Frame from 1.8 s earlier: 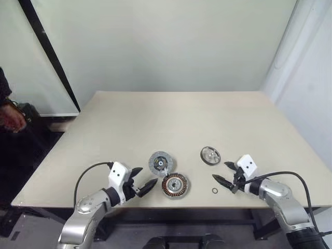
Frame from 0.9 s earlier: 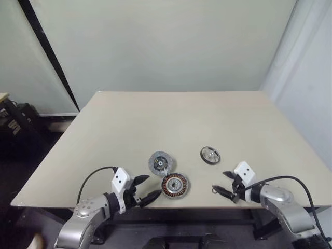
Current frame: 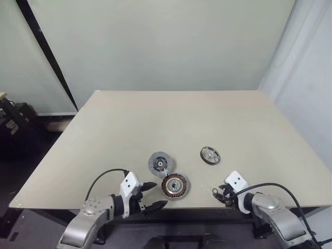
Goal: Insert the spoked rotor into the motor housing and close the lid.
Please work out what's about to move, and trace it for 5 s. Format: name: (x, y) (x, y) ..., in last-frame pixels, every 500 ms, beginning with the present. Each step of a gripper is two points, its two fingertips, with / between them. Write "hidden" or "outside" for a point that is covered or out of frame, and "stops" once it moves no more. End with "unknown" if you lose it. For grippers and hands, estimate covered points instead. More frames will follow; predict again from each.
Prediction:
small black ring: (215, 190) (210, 182) (188, 182) (174, 183) stops
left gripper: (157, 184)/(168, 201) (155, 184)/(166, 200) (152, 181)/(163, 197) (150, 180)/(161, 196) (150, 180)/(161, 195) (150, 179)/(161, 195) (150, 179)/(161, 194) (150, 178)/(161, 194) (150, 178)/(161, 193) (148, 178)/(160, 193) (146, 178)/(158, 193)
right gripper: (213, 193)/(218, 187) (209, 185)/(212, 179) (187, 183)/(190, 178) (174, 184)/(177, 178) (174, 187)/(177, 181) (174, 188)/(177, 182) (174, 187)/(177, 182) (172, 190)/(178, 180) (169, 195)/(179, 177) (171, 191)/(179, 178) (172, 188)/(176, 181)

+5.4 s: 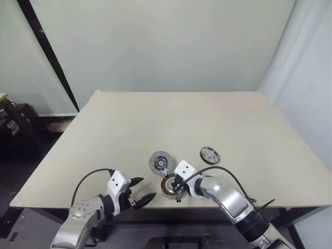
spoked metal rotor: (210, 156) (210, 156) (210, 156) hidden (209, 155) (206, 155) (202, 155) (195, 155) (182, 168) (172, 187) (167, 185)
round grey motor lid: (161, 163) (160, 163) (161, 163) (160, 163) (160, 163) (159, 164) (157, 164) (157, 164) (160, 164) (166, 163) (169, 162)
left gripper: (144, 178)/(156, 193) (145, 178)/(157, 193) (145, 177)/(158, 192) (148, 174)/(160, 190) (152, 172)/(163, 189) (154, 172)/(164, 190) (153, 173)/(164, 190) (147, 173)/(158, 190) (142, 174)/(154, 189) (143, 174)/(155, 189) (144, 175)/(156, 190)
right gripper: (172, 185)/(174, 183) (173, 186)/(175, 183) (177, 178)/(184, 172) (195, 163)/(205, 157) (207, 157)/(211, 156) (205, 153)/(208, 154) (205, 156)/(212, 153) (200, 158)/(206, 156) (190, 170)/(191, 172) (178, 187)/(179, 189) (171, 185)/(173, 187)

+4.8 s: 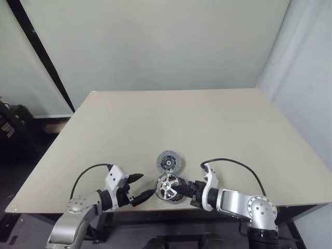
spoked metal rotor: (168, 187) (167, 183) (167, 180) (171, 183) (173, 186) (174, 188) stops
left gripper: (144, 175)/(156, 190) (145, 175)/(157, 190) (147, 175)/(158, 191) (147, 175)/(159, 191) (147, 175)/(159, 191) (147, 175)/(159, 191) (147, 175)/(159, 191) (146, 176)/(157, 190) (147, 179)/(153, 186) (148, 185)/(150, 187) (149, 186)/(149, 188)
right gripper: (172, 187)/(173, 189) (172, 183)/(173, 186) (173, 180)/(174, 183) (177, 183)/(178, 186) (177, 184)/(180, 187) (174, 181)/(180, 182) (174, 181)/(180, 176) (176, 189)/(178, 183) (185, 194)/(187, 172) (180, 198)/(181, 180) (177, 199)/(177, 181)

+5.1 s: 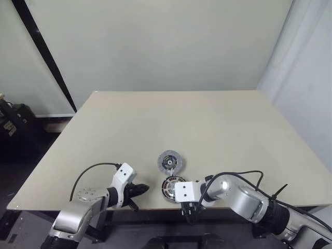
spoked metal rotor: (175, 188) (171, 182) (167, 176) stops
motor housing with copper coils: (175, 189) (172, 183) (168, 177) stops
round grey motor lid: (170, 162) (175, 158) (180, 155) (179, 157) (179, 157) (183, 159) (185, 159) stops
left gripper: (149, 186)/(149, 188) (149, 186)/(149, 188) (149, 186)/(149, 188) (149, 187)/(149, 188) (148, 188)/(148, 190) (137, 186)/(137, 187) (132, 181)/(132, 183) (134, 181)/(134, 183) (134, 183)/(134, 184) stops
right gripper: (176, 199)/(177, 181) (170, 193)/(175, 174) (163, 188)/(172, 167) (167, 197)/(171, 169) (171, 193)/(171, 169) (168, 189)/(171, 169) (164, 189)/(173, 168) (164, 191)/(172, 169) (167, 195)/(172, 170) (169, 195)/(171, 171) (165, 189)/(170, 169)

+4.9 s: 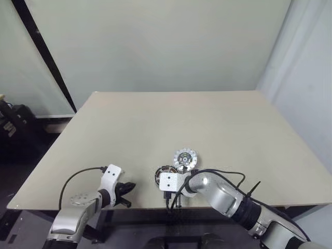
round grey motor lid: (185, 159) (190, 164) (189, 170) (189, 170) (189, 170) (189, 170) (180, 174) (170, 179) (165, 182) stops
left gripper: (136, 184)/(136, 185) (137, 184)/(137, 185) (138, 184)/(138, 186) (139, 182)/(139, 184) (140, 181)/(141, 183) (142, 181)/(143, 182) (142, 182)/(143, 184) (143, 183)/(143, 185) (144, 186)/(144, 188) (144, 190)/(144, 192) (143, 190)/(143, 191)
right gripper: (166, 189)/(170, 169) (159, 189)/(172, 170) (156, 188)/(173, 173) (149, 201)/(167, 170) (173, 185)/(183, 165) (200, 173)/(203, 162) (187, 178)/(191, 164) (175, 183)/(180, 166) (166, 188)/(171, 168) (164, 189)/(170, 170) (161, 187)/(168, 170)

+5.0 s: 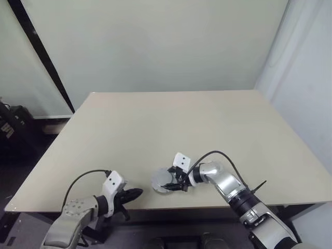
round grey motor lid: (164, 180) (164, 179) (164, 179) (166, 179) (168, 179) (171, 179) stops
left gripper: (143, 190)/(143, 191) (140, 185)/(140, 186) (145, 181)/(145, 182) (152, 178)/(153, 180) (155, 177)/(156, 179) (159, 177)/(159, 178) (169, 175)/(170, 177) (167, 178)/(167, 180) (160, 179)/(160, 182) (161, 179)/(161, 180) (162, 178)/(162, 179)
right gripper: (161, 187)/(168, 170) (161, 185)/(169, 169) (161, 185)/(168, 169) (163, 185)/(169, 169) (165, 185)/(171, 169) (168, 186)/(173, 169) (166, 187)/(171, 170) (165, 187)/(171, 170) (165, 187)/(171, 170) (173, 177)/(182, 164) (179, 171)/(191, 164)

